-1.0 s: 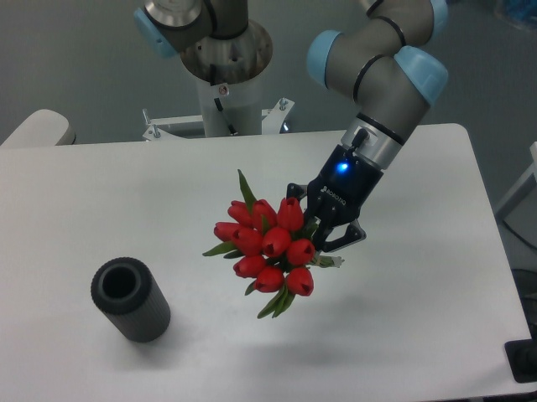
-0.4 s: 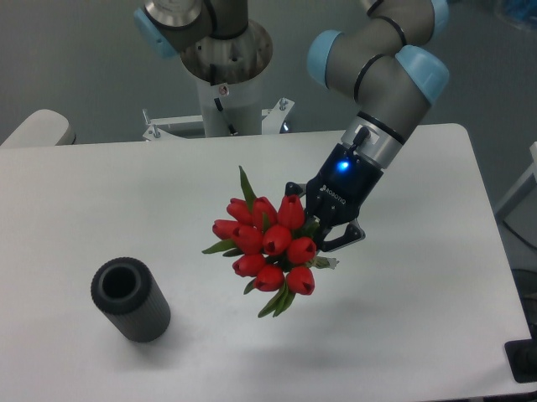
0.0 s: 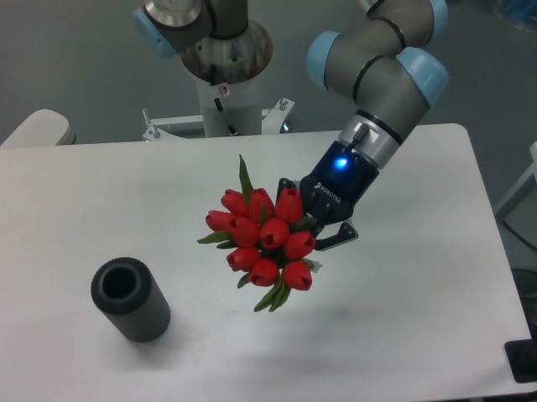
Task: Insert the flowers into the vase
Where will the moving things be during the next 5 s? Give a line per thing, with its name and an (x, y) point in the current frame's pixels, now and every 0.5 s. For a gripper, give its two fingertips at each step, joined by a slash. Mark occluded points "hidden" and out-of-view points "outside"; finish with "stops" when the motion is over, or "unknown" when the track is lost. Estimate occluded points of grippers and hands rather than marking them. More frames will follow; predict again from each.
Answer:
red tulip bouquet: (263, 239) (248, 222) (181, 205) (99, 187) (58, 178) (52, 182) (71, 219) (91, 241) (101, 258) (101, 273) (95, 277)
gripper: (280, 260)/(279, 259) (258, 253)/(257, 252) (176, 246)/(175, 245) (105, 230)/(105, 229) (70, 224)/(70, 223) (65, 227)/(65, 226) (82, 254)/(82, 252) (100, 272)/(99, 269) (117, 287)/(110, 268) (135, 301)/(116, 250) (166, 296)/(144, 249)

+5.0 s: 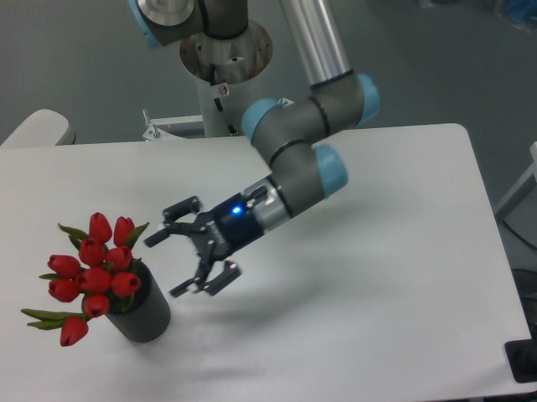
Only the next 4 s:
gripper: (166, 296)/(144, 249) (252, 269)/(219, 232) (343, 254)/(305, 225) (378, 249)/(338, 222) (388, 249)/(346, 223) (387, 250)/(346, 224) (386, 252)/(344, 225) (392, 249)/(351, 223) (406, 247)/(365, 221)

